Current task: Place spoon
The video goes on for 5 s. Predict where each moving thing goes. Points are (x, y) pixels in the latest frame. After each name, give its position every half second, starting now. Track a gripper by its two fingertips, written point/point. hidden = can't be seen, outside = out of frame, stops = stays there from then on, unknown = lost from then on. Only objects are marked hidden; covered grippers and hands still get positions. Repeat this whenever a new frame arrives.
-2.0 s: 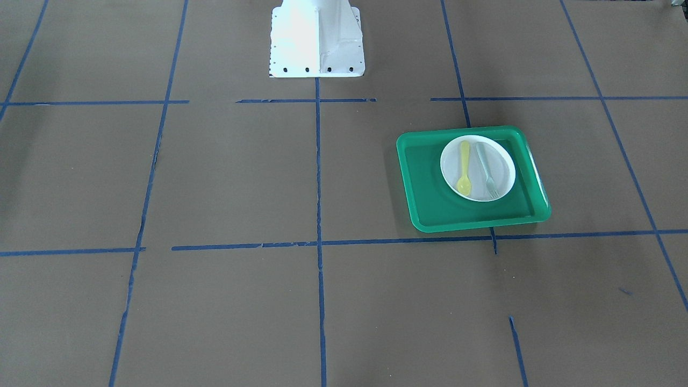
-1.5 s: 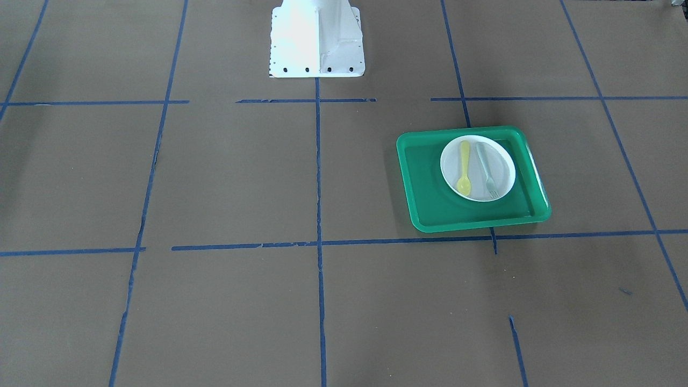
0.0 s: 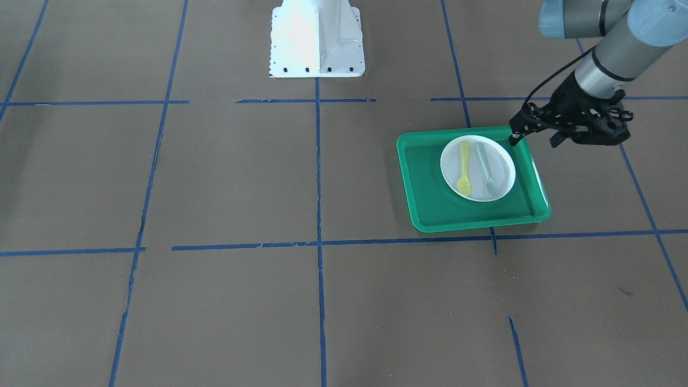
yellow plastic spoon: (464, 171) (464, 171) (464, 171) (464, 171) (464, 171) (464, 171) (464, 171) (464, 171) (461, 170) (451, 167) (441, 164)
robot's left gripper: (553, 147)/(514, 145) (509, 162)/(473, 162) (488, 167)/(455, 167) (479, 172)/(454, 172) (475, 172)/(454, 172) (472, 173)/(451, 173) (471, 174)/(452, 174) (464, 173)/(458, 173) (469, 169)/(463, 169) (485, 158)/(479, 158) (454, 165)/(448, 165)

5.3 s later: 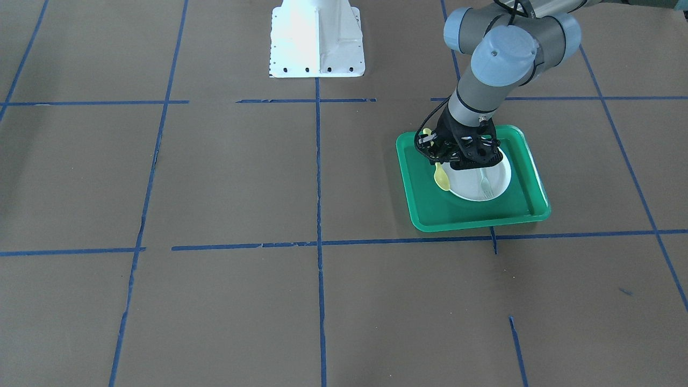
yellow plastic spoon: (436, 162) (430, 170) (424, 177) stops
robot's left gripper: (437, 164)/(431, 164) (426, 174)/(420, 175) (425, 180)/(420, 180) (432, 179)/(414, 180) (444, 175)/(408, 177) (476, 166)/(436, 167) (574, 171)/(525, 166) (678, 182)/(629, 174) outside outside outside

